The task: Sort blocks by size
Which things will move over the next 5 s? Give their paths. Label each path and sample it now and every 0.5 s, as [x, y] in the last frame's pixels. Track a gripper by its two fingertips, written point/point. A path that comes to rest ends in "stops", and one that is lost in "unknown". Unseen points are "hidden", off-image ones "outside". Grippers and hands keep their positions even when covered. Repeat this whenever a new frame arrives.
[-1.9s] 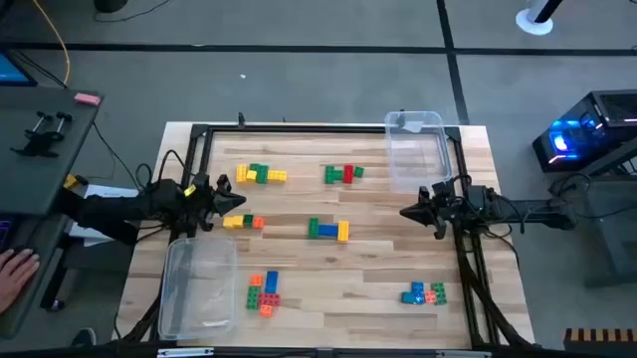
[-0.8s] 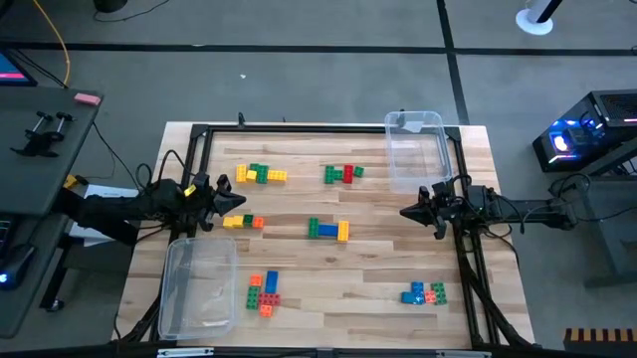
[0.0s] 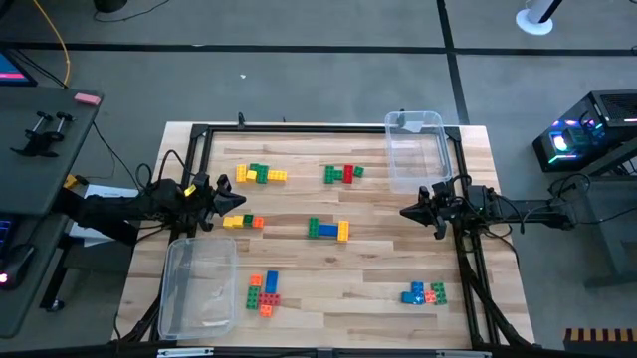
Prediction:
long blue brick: [417, 292] [417, 292] [417, 292] [417, 292] [417, 292] [417, 292] hidden hidden [400, 207] hidden [406, 168]
small blue brick: [406, 297] [406, 297] [406, 297] [406, 297] [406, 297] [406, 297] [405, 297] hidden [390, 299] stops
robot's right gripper: [399, 212]/[399, 212] [399, 212]/[399, 212] [411, 173]/[411, 173] [425, 240]/[424, 239] [424, 282]/[431, 279] [413, 287]/[425, 286] [411, 286]/[422, 285] [412, 287]/[421, 286] [397, 190]/[404, 190] [415, 141]/[425, 141] [396, 144]/[417, 141]

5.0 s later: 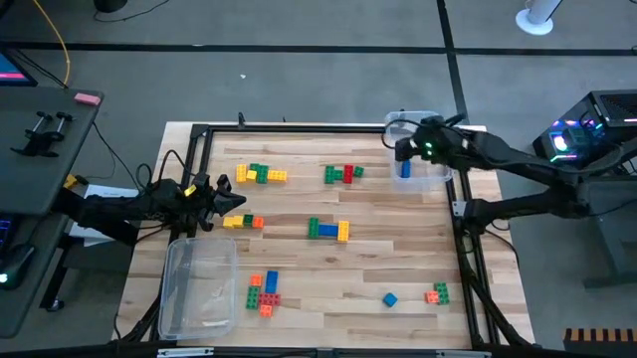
long green brick: [329, 175] [329, 175] [329, 175] [329, 175] [329, 175] [329, 175] hidden [418, 156] [420, 169] stops
robot's right gripper: [396, 144]/[417, 141] [343, 201]/[354, 192] [325, 169]/[343, 165] [319, 167]/[337, 165] [320, 167]/[338, 167] [325, 171]/[333, 170] [349, 143]/[357, 139] [412, 145]/[421, 145] [407, 154]/[425, 151] [380, 153]/[396, 148] [350, 216]/[367, 215]

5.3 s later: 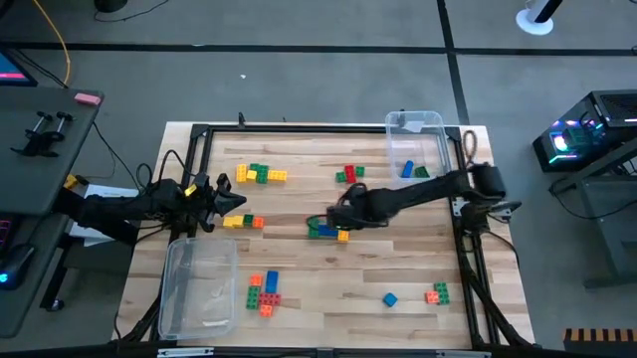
long yellow brick: [343, 231] [344, 231] [347, 233] [353, 227] [359, 201] hidden hidden [420, 175] [415, 178] stops
robot's right gripper: [340, 219]/[358, 219] [338, 221]/[355, 221] [342, 228]/[358, 228] [346, 226]/[354, 225] [364, 169]/[372, 168] [416, 139]/[425, 139] [391, 134]/[412, 129] [314, 216]/[329, 208] [305, 218]/[324, 213] [302, 227]/[321, 223] [309, 229]/[318, 226]

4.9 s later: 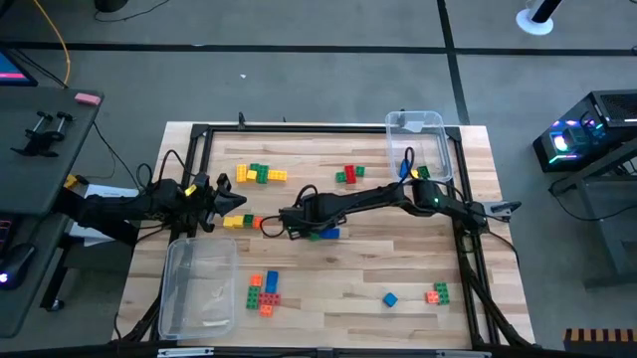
long yellow brick: [415, 178] hidden [415, 178] [415, 178] [416, 178] [416, 178] [416, 178] [416, 178] [416, 178] hidden [413, 159]
long green brick: [314, 231] hidden hidden [415, 172] [405, 183] [405, 184] [405, 184] [405, 184] [405, 184] hidden [400, 176]
small orange brick: [432, 296] [432, 296] [432, 296] [432, 296] [432, 296] [432, 296] [427, 298] [416, 300] [405, 303] stops
robot's right gripper: [307, 230]/[320, 226] [317, 189]/[324, 184] [404, 145]/[414, 142] [413, 155]/[430, 155] [406, 212]/[425, 205] [432, 282]/[454, 281] [430, 286]/[451, 284] [430, 288]/[442, 287] [401, 251]/[410, 250] [408, 145]/[417, 146] [410, 130]/[421, 131]

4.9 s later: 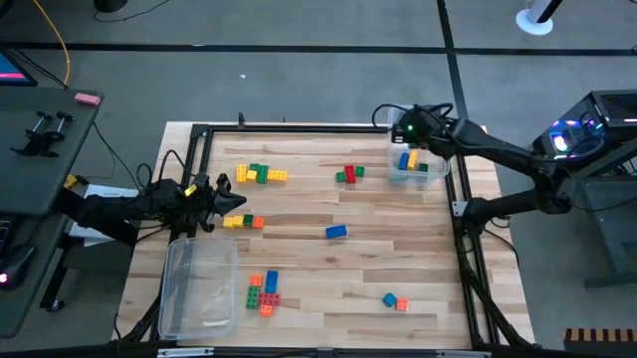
robot's right gripper: [410, 130]/[419, 130] [382, 132]/[399, 133] [339, 185]/[357, 182] [342, 183]/[359, 178] [343, 181]/[357, 176] [342, 185]/[356, 181] [346, 179]/[353, 177] [350, 171]/[357, 167] [419, 135]/[428, 134] [411, 134]/[431, 130] [340, 169]/[353, 158]

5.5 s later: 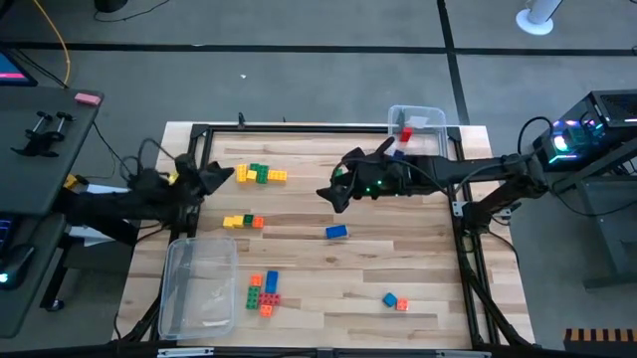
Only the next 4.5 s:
long yellow brick: [277, 176] [277, 176] [277, 176] [276, 176] [276, 176] [304, 164] [351, 145] [398, 140] [410, 159] [409, 163]
robot's left gripper: [237, 170]/[237, 171] [272, 165]/[277, 176] [286, 165]/[286, 178] [282, 165]/[281, 177] [278, 171]/[276, 183] [286, 177]/[286, 180] [354, 127]/[355, 130] [408, 139]/[408, 142] [414, 138]/[418, 148] [329, 130]/[335, 141]
robot's right gripper: [318, 189]/[331, 179] [342, 173]/[354, 159] [374, 146]/[385, 130] [373, 139]/[385, 124] [372, 138]/[385, 124] [372, 135]/[385, 122] [387, 111]/[398, 98] stops

